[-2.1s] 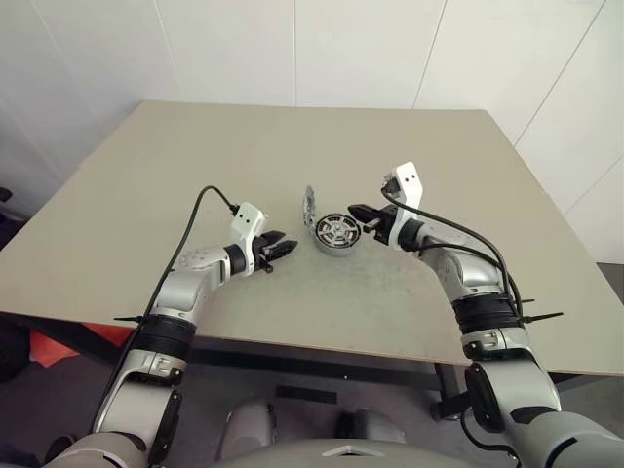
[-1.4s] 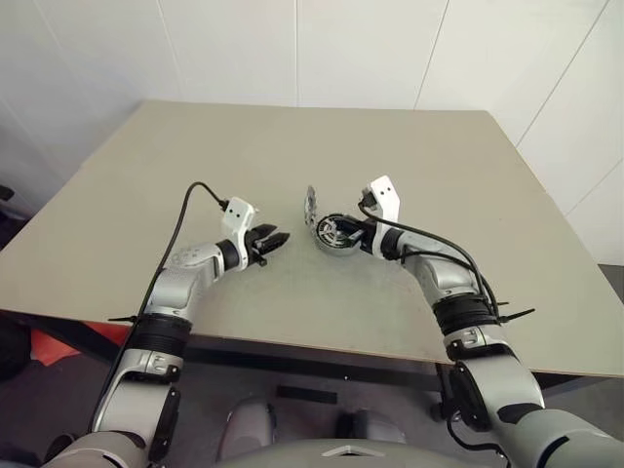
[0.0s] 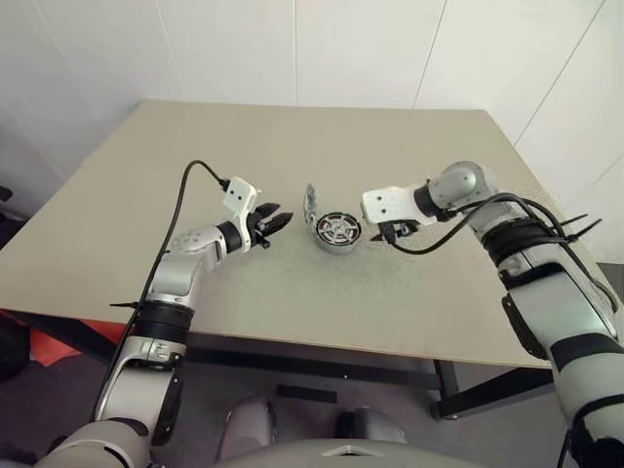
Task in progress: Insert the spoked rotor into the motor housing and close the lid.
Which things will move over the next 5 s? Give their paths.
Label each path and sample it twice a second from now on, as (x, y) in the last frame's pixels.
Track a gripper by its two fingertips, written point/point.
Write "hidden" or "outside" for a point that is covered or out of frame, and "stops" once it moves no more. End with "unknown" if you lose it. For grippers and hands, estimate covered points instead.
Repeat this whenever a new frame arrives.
round motor housing with spoked rotor: (337, 233) (333, 232) (332, 232) (333, 232) (337, 229) (341, 231) (340, 235) (335, 236) (317, 252) (303, 266) (304, 266)
round grey motor lid: (309, 206) (305, 205) (305, 205) (307, 203) (321, 196) (325, 194) (330, 199) (341, 203) (321, 212) (302, 220) (305, 220)
left gripper: (281, 205)/(293, 214) (277, 211)/(290, 219) (275, 212)/(288, 220) (273, 214)/(286, 221) (272, 214)/(286, 221) (271, 218)/(285, 225) (270, 224)/(284, 231) stops
right gripper: (370, 240)/(371, 232) (359, 239)/(356, 232) (352, 239)/(348, 230) (354, 243)/(347, 229) (352, 246)/(342, 224) (348, 246)/(343, 224) (336, 242)/(336, 226) (320, 237)/(323, 228) (301, 232)/(305, 224) (296, 233)/(298, 219) (343, 264)/(329, 223)

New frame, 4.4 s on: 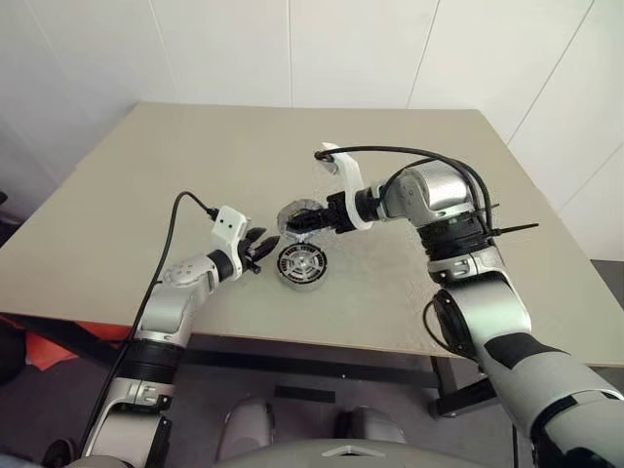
round motor housing with spoked rotor: (302, 266) (305, 266) (301, 266) (301, 266) (299, 266) (300, 266) (301, 265) (327, 230) (334, 211) (358, 221) (335, 240)
round grey motor lid: (301, 220) (306, 220) (301, 220) (300, 220) (299, 220) (300, 220) (305, 219) (336, 202) (359, 194) (385, 221) (371, 259)
right gripper: (286, 226)/(290, 219) (339, 259)/(330, 216) (359, 285)/(329, 251) (346, 295)/(315, 269) (336, 289)/(309, 268) (326, 281)/(315, 265) (324, 278)/(317, 267) (343, 243)/(337, 233) (346, 226)/(343, 216) (364, 241)/(365, 232) (331, 251)/(336, 244)

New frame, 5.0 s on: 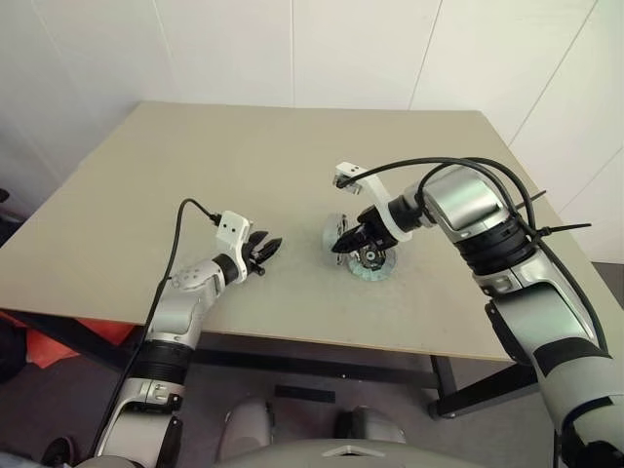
round motor housing with spoked rotor: (335, 240) (327, 245) (315, 252) (316, 254) (314, 254) stops
round grey motor lid: (371, 259) (368, 248) (347, 216) (343, 215) (340, 215) (337, 214) (333, 216) (321, 225) (312, 247) stops
left gripper: (269, 232)/(283, 239) (264, 233)/(279, 240) (264, 231)/(278, 238) (265, 228)/(279, 235) (266, 229)/(280, 236) (267, 229)/(280, 236) (265, 228)/(279, 236) (263, 226)/(277, 234) (264, 222)/(277, 230) (260, 220)/(274, 228) (256, 212)/(270, 220)
right gripper: (331, 251)/(336, 244) (319, 250)/(325, 243) (306, 232)/(311, 226) (299, 192)/(304, 187) (318, 192)/(321, 187) (336, 192)/(339, 186) (340, 199)/(343, 193) (321, 214)/(325, 209) (300, 244)/(304, 239) (300, 240)/(304, 236) (307, 218)/(311, 214)

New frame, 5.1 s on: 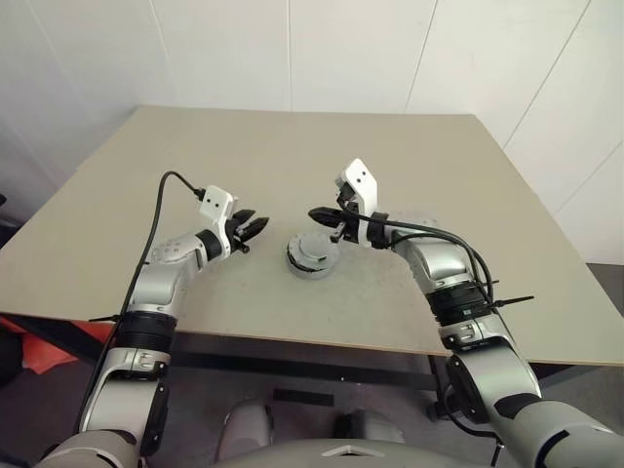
right gripper: (308, 214)/(312, 210) (308, 227)/(314, 216) (304, 245)/(315, 224) (301, 263)/(315, 233) (301, 260)/(313, 234) (299, 259)/(312, 234) (300, 261)/(313, 233) (302, 262)/(313, 235) (305, 265)/(315, 237) stops

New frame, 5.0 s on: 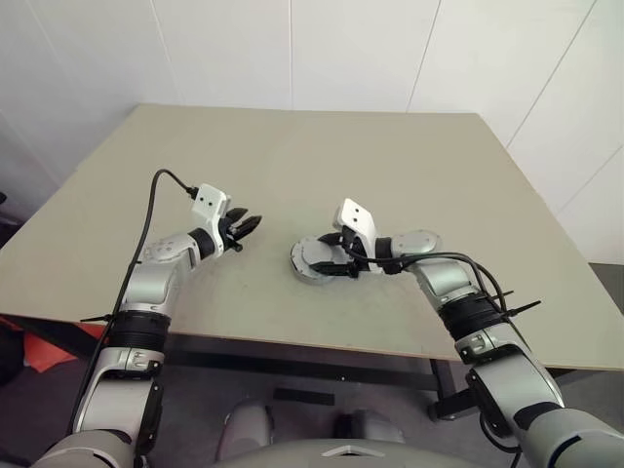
left gripper: (249, 210)/(262, 216) (249, 210)/(262, 216) (249, 210)/(262, 217) (249, 211)/(262, 218) (250, 212)/(263, 218) (257, 212)/(270, 218) (296, 215)/(302, 218) (309, 224)/(313, 226) (312, 243)/(316, 247) (311, 249)/(314, 253) (310, 247)/(313, 251)

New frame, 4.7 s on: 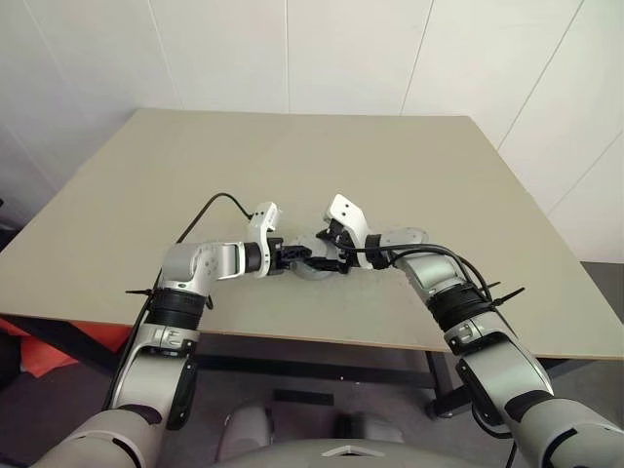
round motor housing with spoked rotor: (313, 257) (315, 259) (316, 261) (316, 263) (315, 263) (314, 263) (309, 263) (303, 262) (297, 261) stops
round grey motor lid: (313, 254) (315, 256) (316, 258) (317, 259) (315, 259) (314, 259) (309, 259) (303, 258) (297, 257) stops
left gripper: (309, 249)/(312, 253) (310, 247)/(314, 250) (312, 245)/(315, 248) (312, 244)/(316, 247) (310, 245)/(314, 248) (308, 245)/(312, 248) (305, 244)/(309, 247) (301, 238)/(305, 241) (298, 233)/(301, 236) stops
right gripper: (302, 260)/(316, 235) (318, 256)/(330, 229) (334, 251)/(344, 224) (340, 251)/(349, 227) (337, 255)/(343, 240) (334, 260)/(338, 252) (324, 258)/(327, 254) (313, 253)/(317, 249) (303, 247)/(307, 244) (299, 243)/(303, 240) (299, 241)/(303, 238)

